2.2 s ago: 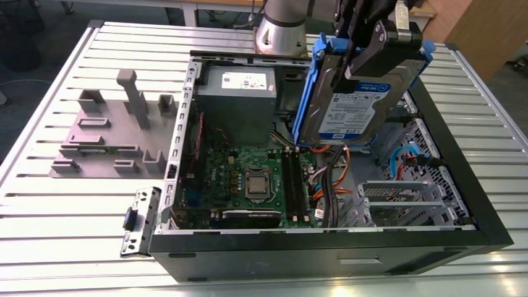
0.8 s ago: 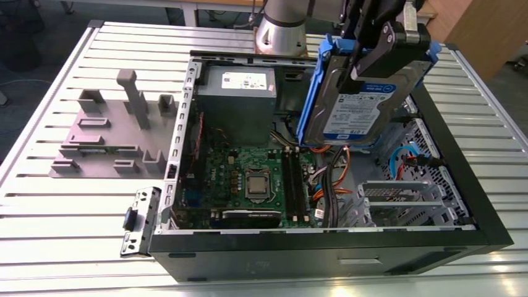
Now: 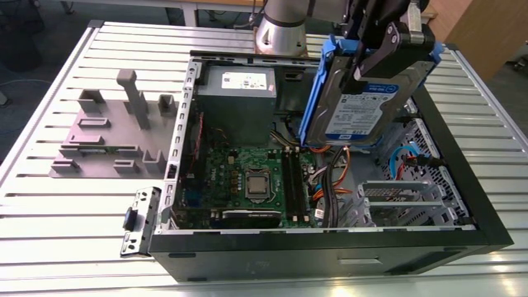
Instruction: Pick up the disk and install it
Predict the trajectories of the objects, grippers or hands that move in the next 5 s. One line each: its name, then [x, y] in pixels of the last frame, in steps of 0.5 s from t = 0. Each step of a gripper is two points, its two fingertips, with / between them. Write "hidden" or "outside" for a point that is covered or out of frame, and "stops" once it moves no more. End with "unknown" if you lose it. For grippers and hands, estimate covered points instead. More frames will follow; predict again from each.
hard disk in blue caddy: [364, 93] [365, 93] [367, 94] [369, 94] [370, 94] [372, 94] [374, 94] [375, 95] [376, 95] stops
gripper: [344, 72]/[349, 90] [346, 73]/[350, 90] [347, 73]/[352, 90] [349, 73]/[354, 90] [350, 73]/[355, 91] [352, 73]/[357, 91] [353, 74]/[359, 91] [355, 74]/[360, 91] [357, 74]/[362, 91] [359, 74]/[364, 92] [361, 75]/[366, 93]

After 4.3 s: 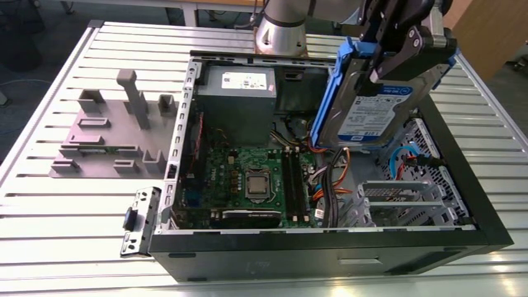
hard disk in blue caddy: [377, 96] [378, 97] [379, 98] [381, 99] [382, 101] [382, 103] [383, 104] [383, 105] stops
gripper: [358, 74]/[363, 92] [360, 75]/[366, 92] [362, 76]/[367, 93] [363, 78]/[368, 96] [363, 80]/[369, 98] [364, 82]/[370, 100] [364, 83]/[370, 101] [365, 84]/[371, 102] stops

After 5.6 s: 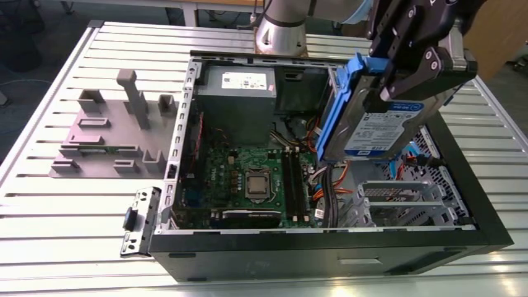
hard disk in blue caddy: [384, 111] [385, 113] [385, 115] [386, 116] [386, 118] [386, 120] [387, 121] [387, 123] stops
gripper: [366, 89]/[373, 107] [367, 90]/[373, 109] [367, 92]/[374, 111] [368, 95]/[374, 114] [369, 97]/[375, 116] [369, 98]/[376, 118] [370, 100]/[376, 120] [370, 101]/[377, 121] stops

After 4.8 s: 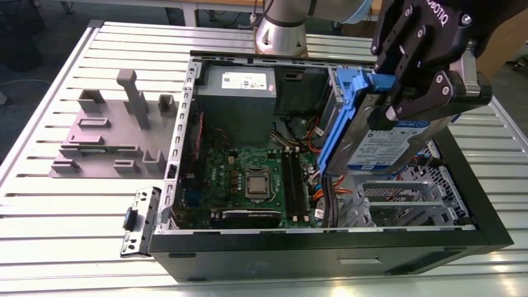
hard disk in blue caddy: [388, 126] [388, 128] [389, 129] [389, 130] [390, 131] [390, 132] [391, 133] [391, 134] [391, 135] [392, 137] [394, 139]
gripper: [371, 104]/[377, 124] [371, 105]/[378, 126] [371, 106]/[378, 127] [372, 107]/[378, 128] [372, 109]/[379, 129] [373, 110]/[379, 131] [373, 111]/[380, 132] [373, 112]/[380, 133] [374, 113]/[380, 134] stops

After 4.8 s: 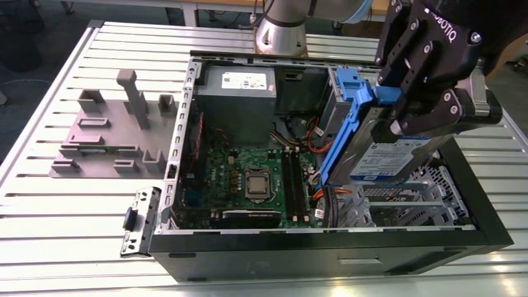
hard disk in blue caddy: [393, 138] [396, 140] [399, 142] [403, 144] [408, 146] [414, 148] [418, 149] [422, 151] [427, 152] [431, 153] [433, 153]
gripper: [374, 115]/[381, 137] [376, 117]/[383, 138] [379, 119]/[386, 141] [385, 122]/[392, 144] [391, 125]/[399, 148] [397, 128]/[406, 150] [402, 129]/[411, 151] [407, 131]/[415, 154] [411, 131]/[419, 155] [415, 132]/[424, 155] [418, 132]/[427, 155]

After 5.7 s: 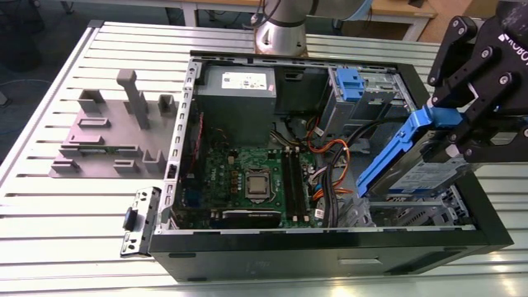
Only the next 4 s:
gripper: [422, 132]/[431, 155] [425, 133]/[434, 156] [428, 133]/[438, 156] [431, 133]/[441, 156] stops

